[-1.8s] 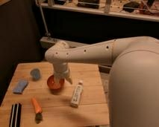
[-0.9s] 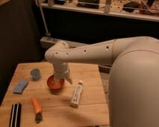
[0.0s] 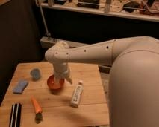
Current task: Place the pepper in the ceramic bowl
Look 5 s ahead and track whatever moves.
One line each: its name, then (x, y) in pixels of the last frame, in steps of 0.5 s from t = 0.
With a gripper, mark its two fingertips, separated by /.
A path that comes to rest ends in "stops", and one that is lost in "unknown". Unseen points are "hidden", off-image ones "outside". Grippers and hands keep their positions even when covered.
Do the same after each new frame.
robot's right gripper: (56, 83)/(71, 81) (56, 83)/(71, 81) (56, 83)/(71, 81) (54, 86)/(70, 82) (49, 93)/(65, 87) (42, 101)/(59, 93) (30, 109)/(48, 99) (22, 111)/(40, 99) (21, 112)/(37, 99) (23, 111)/(38, 99) (23, 111)/(39, 99)

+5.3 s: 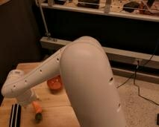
orange toy pepper with green stem: (37, 110) (37, 110) (37, 110) (38, 110) (36, 108) (37, 104) (42, 94) (45, 85) (50, 80) (54, 80) (57, 82)
robot's right gripper: (23, 111)/(39, 99) (28, 115)/(43, 104) (29, 117)/(43, 105) (31, 119)/(42, 109) (33, 110)/(35, 108) (35, 105)/(36, 104) (42, 94)/(43, 93) (44, 85)/(45, 84) (50, 78)/(51, 78) (54, 80)/(57, 78) (52, 85)/(63, 77)

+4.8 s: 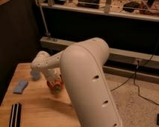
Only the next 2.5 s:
robot's right gripper: (53, 84)/(61, 79) (51, 86)/(65, 76) (50, 85)/(64, 75) (51, 82)/(65, 72) (59, 79)/(74, 70) (65, 82)/(81, 75)

